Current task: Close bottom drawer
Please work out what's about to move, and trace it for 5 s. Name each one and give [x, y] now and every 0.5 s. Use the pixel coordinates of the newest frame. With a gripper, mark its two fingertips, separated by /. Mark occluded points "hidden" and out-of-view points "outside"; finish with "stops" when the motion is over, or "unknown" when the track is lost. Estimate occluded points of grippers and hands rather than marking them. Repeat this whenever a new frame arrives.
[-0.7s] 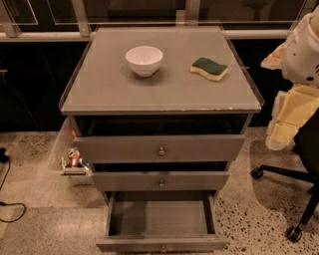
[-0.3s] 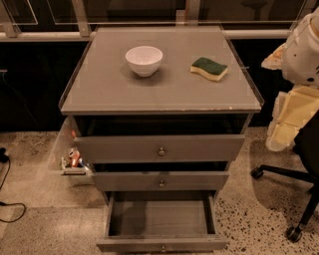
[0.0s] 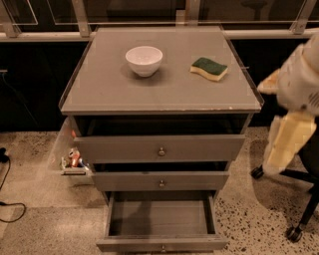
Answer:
robot gripper with yellow fingers: [258, 89]/[270, 171] [244, 142]/[254, 216] [235, 174]/[241, 230] [227, 195]/[231, 229] [220, 216]/[220, 228] [215, 225]/[215, 233] [210, 234]/[209, 239] [208, 238]/[208, 243] [208, 237]/[208, 242] [209, 235]/[208, 239] [209, 232]/[208, 236]

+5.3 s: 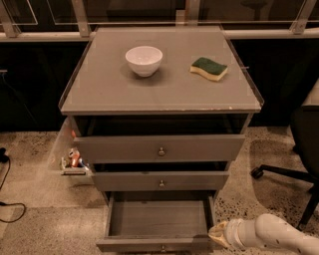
grey wooden drawer with knob: [162, 221] [162, 221] [162, 221] [162, 221] [162, 221] [162, 221] [162, 221] [162, 217] [161, 208] [161, 206] [161, 202]
robot gripper with yellow fingers: [209, 231]/[209, 235] [204, 236]/[203, 240] [199, 241]/[198, 245] [194, 246]/[194, 250] [189, 250]/[189, 253] [189, 250]/[189, 253] [189, 251]/[188, 253] [191, 242]/[188, 253] [192, 231]/[189, 253] [185, 226]/[183, 236] [183, 223]/[183, 226]

